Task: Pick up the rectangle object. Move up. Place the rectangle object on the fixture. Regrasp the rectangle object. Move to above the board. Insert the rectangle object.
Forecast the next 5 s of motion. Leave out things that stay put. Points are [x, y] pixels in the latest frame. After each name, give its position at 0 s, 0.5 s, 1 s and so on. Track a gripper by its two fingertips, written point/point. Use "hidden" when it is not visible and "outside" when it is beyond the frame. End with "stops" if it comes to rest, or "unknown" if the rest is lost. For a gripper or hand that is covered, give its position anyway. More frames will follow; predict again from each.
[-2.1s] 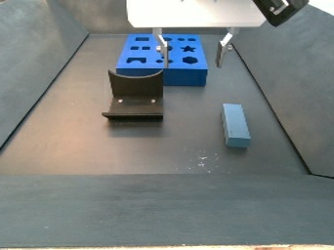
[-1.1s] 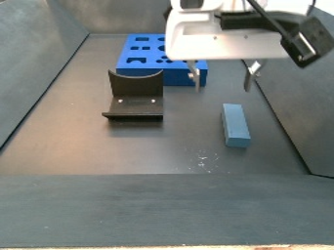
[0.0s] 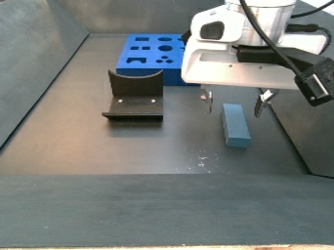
light blue rectangular block: [235, 125] [235, 125] [235, 125] [235, 125] [235, 124] [234, 124] [233, 124] [236, 113] [239, 100] [246, 79] [255, 56]
robot gripper: [210, 113]/[257, 116] [211, 117]/[255, 121] [211, 123]/[254, 127] [213, 125]/[251, 128] [216, 125]/[248, 126] [220, 124]/[244, 123] [220, 124]/[243, 123] [222, 113]/[246, 112] [224, 100]/[250, 99] [229, 79]/[258, 77] [235, 57]/[266, 51]

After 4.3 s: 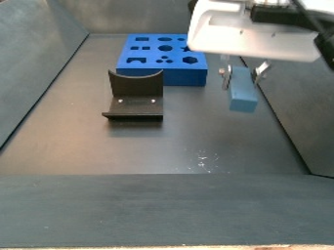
light blue rectangular block: [243, 89] [252, 65] [258, 43] [226, 62] [195, 79] [170, 85] [144, 45] [133, 25] [134, 25] [137, 77] [135, 85]
robot gripper: [225, 89]/[254, 87] [234, 65]/[264, 61] [237, 44]/[270, 38] [211, 64]/[237, 60] [183, 80]/[206, 80] [159, 86]/[182, 86] [133, 43]/[157, 45] [121, 25]/[147, 28] [121, 25]/[147, 26] [125, 72]/[149, 72] [124, 79]/[147, 79]

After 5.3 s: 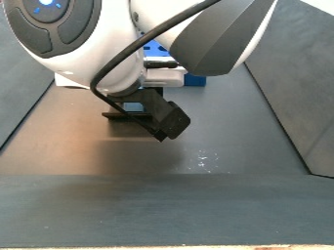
robot gripper: [123, 83]/[146, 83] [114, 60]/[152, 59] [104, 21]/[156, 18] [109, 9]/[156, 6] [109, 13]/[156, 8] [108, 14]/[157, 7] [106, 15]/[157, 6] [105, 14]/[157, 6] [104, 12]/[157, 6] [105, 10]/[156, 7] [105, 8]/[156, 6]

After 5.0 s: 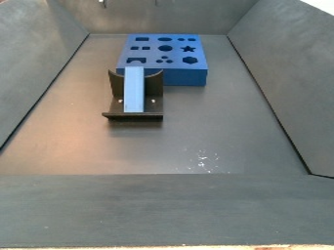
light blue rectangular block: [134, 89] [134, 89] [134, 89] [134, 89] [134, 89] [129, 83] [102, 51] [72, 8] [124, 2] [171, 0] [188, 0]
robot gripper: [105, 8]/[156, 6] [108, 37]/[156, 34] [111, 66]/[157, 63] [113, 83]/[157, 80] [113, 83]/[157, 80] [117, 80]/[140, 79] [87, 47]/[114, 46] [53, 0]/[86, 0] [110, 0]/[135, 0] [160, 0]/[180, 0] [179, 0]/[197, 0]

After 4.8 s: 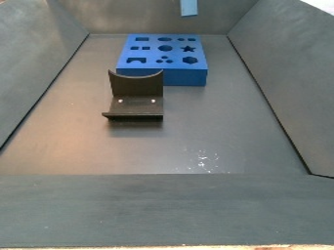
light blue rectangular block: [188, 0] [188, 0] [187, 0] [178, 0] [166, 1] [158, 9] [154, 19] [151, 21] [149, 21] [146, 21] [144, 21]
robot gripper: [179, 0]/[198, 0] [178, 0]/[197, 0] [178, 0]/[196, 0] [169, 0]/[188, 0] [157, 1]/[175, 1] [148, 7]/[166, 7] [145, 14]/[163, 15] [142, 15]/[160, 17] [140, 19]/[158, 21] [137, 18]/[155, 20] [136, 18]/[153, 20]

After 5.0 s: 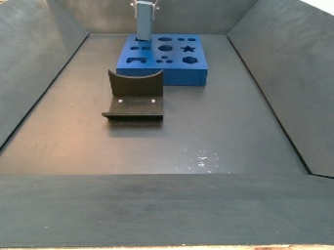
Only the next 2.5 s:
light blue rectangular block: [144, 21] [145, 20] [142, 21] [140, 21] [143, 25] [149, 30]
robot gripper: [136, 18]/[153, 20] [136, 17]/[153, 20] [134, 19]/[151, 21] [132, 19]/[149, 21] [134, 22]/[152, 25] [140, 27]/[157, 30]

